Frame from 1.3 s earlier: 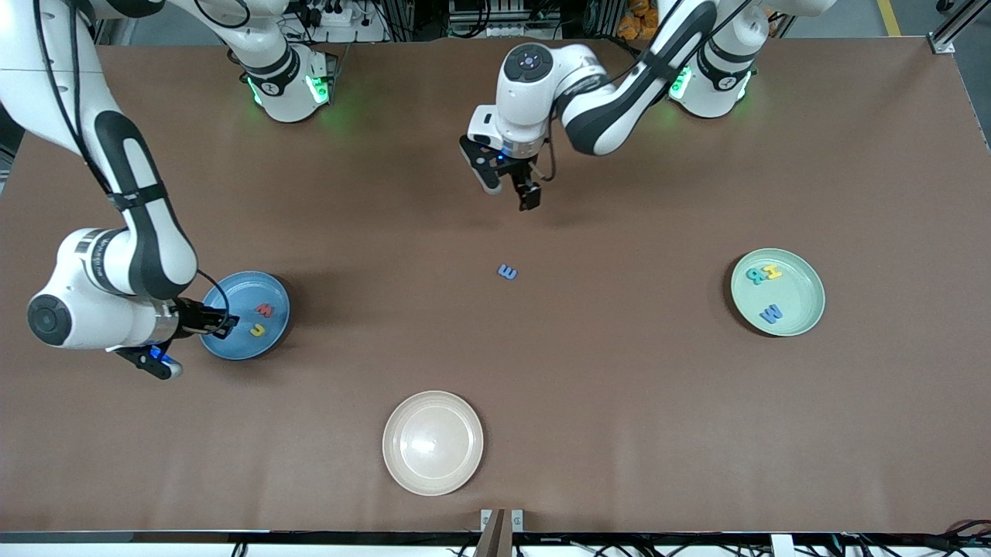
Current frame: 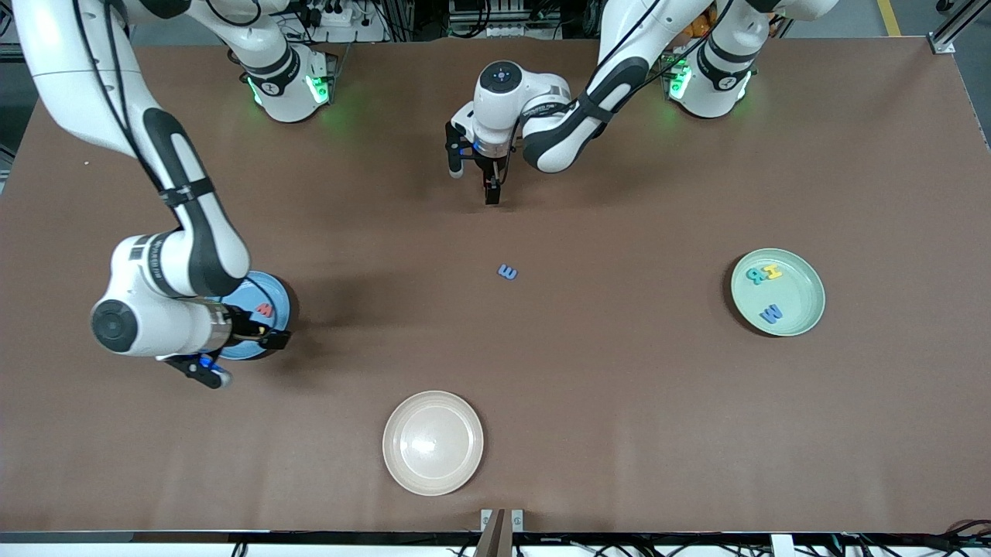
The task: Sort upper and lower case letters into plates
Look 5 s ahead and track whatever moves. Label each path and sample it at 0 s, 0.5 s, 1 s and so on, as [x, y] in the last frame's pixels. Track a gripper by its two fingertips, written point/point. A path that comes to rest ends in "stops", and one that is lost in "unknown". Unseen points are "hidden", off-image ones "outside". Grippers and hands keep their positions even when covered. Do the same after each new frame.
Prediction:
red capital letter: hidden hidden hidden [569, 244] hidden hidden hidden hidden [777, 285] stops
robot's left gripper: [484, 171]/[489, 202] [488, 177]/[490, 204] [486, 188]/[487, 200] [561, 242]/[570, 254] [701, 272]/[718, 279] [772, 270]/[790, 274] [789, 282]/[823, 292] [779, 283]/[836, 297] [811, 241]/[878, 252] [842, 233]/[911, 239] [840, 222]/[911, 228]
robot's right gripper: [250, 317]/[285, 335] [290, 320]/[325, 339] [355, 311]/[390, 329] [391, 305]/[425, 325] [444, 289]/[477, 310] [483, 255]/[516, 274] [488, 254]/[520, 274] [490, 255]/[522, 275] [488, 259]/[520, 278] [492, 264]/[518, 279] [498, 267]/[516, 278]

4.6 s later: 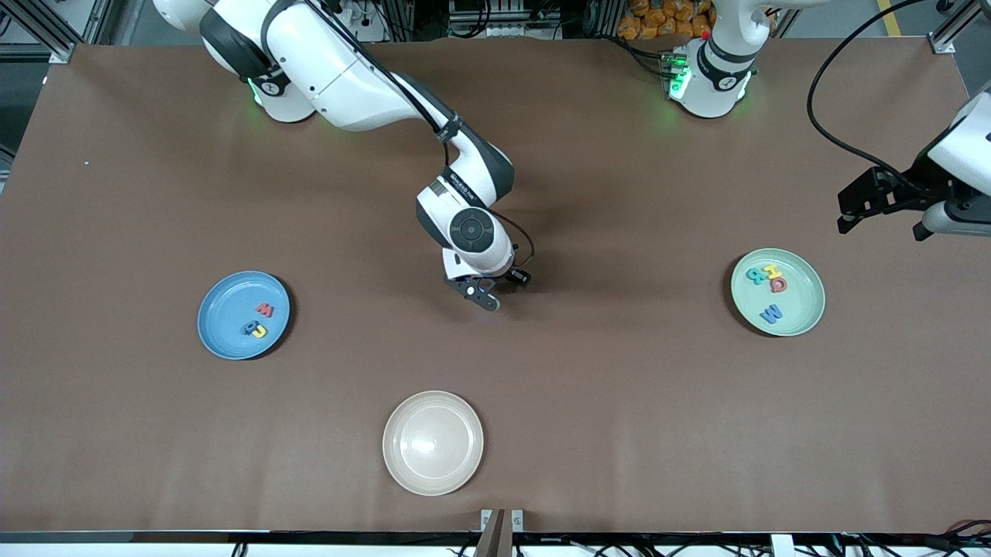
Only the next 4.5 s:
robot's left gripper: [842, 229]/[912, 235] [840, 222]/[911, 228] [840, 221]/[909, 224] [842, 214]/[909, 215] [841, 212]/[908, 212] [842, 212]/[910, 212] [848, 210]/[916, 210] [855, 200]/[923, 199] stops
robot's right gripper: [493, 264]/[518, 279] [500, 269]/[515, 278] [499, 272]/[513, 280] [437, 305]/[451, 316] [308, 344]/[322, 354] [235, 338]/[252, 345] [226, 327]/[249, 336] [175, 323]/[216, 341] [91, 262]/[147, 276] [61, 219]/[123, 233]

